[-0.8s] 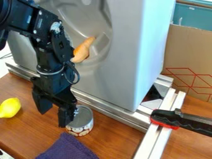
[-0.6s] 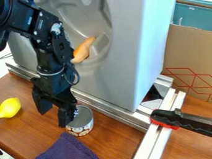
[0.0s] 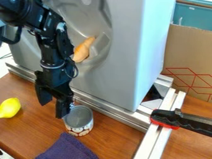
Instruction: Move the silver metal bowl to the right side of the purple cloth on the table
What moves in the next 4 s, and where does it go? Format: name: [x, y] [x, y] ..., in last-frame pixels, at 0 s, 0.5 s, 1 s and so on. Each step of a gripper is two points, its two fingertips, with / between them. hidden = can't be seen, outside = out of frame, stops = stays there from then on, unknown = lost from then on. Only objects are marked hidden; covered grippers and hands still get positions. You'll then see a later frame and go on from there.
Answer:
small can with silver lid: [79, 121] [79, 121] [79, 121] [79, 121] [85, 125] [100, 135] [110, 141] [112, 142] [114, 143]
black robot gripper: [43, 105]/[60, 118] [50, 103]/[64, 113] [56, 108]/[70, 117] [61, 112]/[76, 121] [70, 119]/[87, 128] [85, 129]/[103, 138] [88, 130]/[107, 140] [75, 120]/[94, 133] [62, 111]/[81, 126]

